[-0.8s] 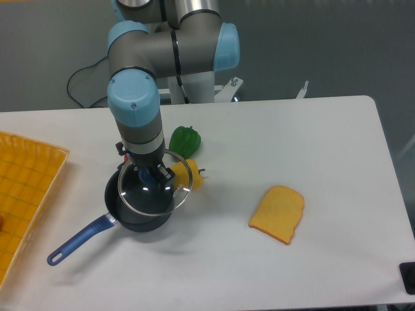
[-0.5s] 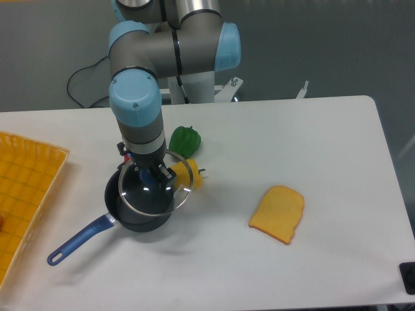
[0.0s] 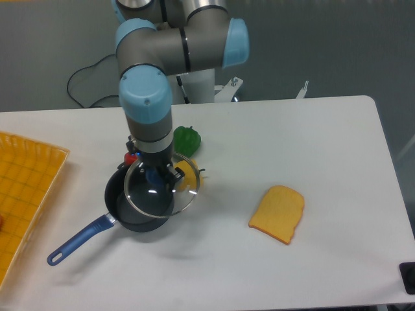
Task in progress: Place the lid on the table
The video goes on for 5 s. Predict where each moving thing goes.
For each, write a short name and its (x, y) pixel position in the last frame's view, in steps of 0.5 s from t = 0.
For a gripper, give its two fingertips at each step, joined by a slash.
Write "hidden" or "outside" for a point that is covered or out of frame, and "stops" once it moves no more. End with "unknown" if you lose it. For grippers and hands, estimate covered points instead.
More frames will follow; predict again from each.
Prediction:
glass lid with blue knob: (161, 185) (181, 186) (201, 187) (220, 188) (216, 200) (213, 212) (208, 219) (205, 223) (204, 226) (205, 229) (204, 230)
gripper: (165, 183)/(152, 171) (186, 184)/(173, 171) (207, 187)/(194, 173) (226, 186)/(212, 173) (234, 200)/(217, 192) (224, 208)/(206, 200) (216, 216)/(199, 208) (213, 219)/(196, 211) (210, 225)/(193, 217) (213, 228)/(196, 219) (213, 229)/(196, 220)

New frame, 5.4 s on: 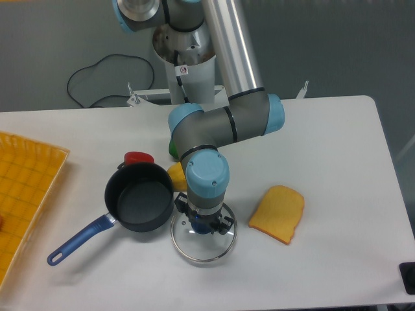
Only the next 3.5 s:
gripper: (211, 229)/(195, 220) (210, 230)/(194, 220) (211, 230)/(194, 220) (211, 231)/(194, 222) (212, 231)/(193, 222) (212, 232)/(193, 221) (217, 233)/(192, 219) (223, 233)/(191, 215)

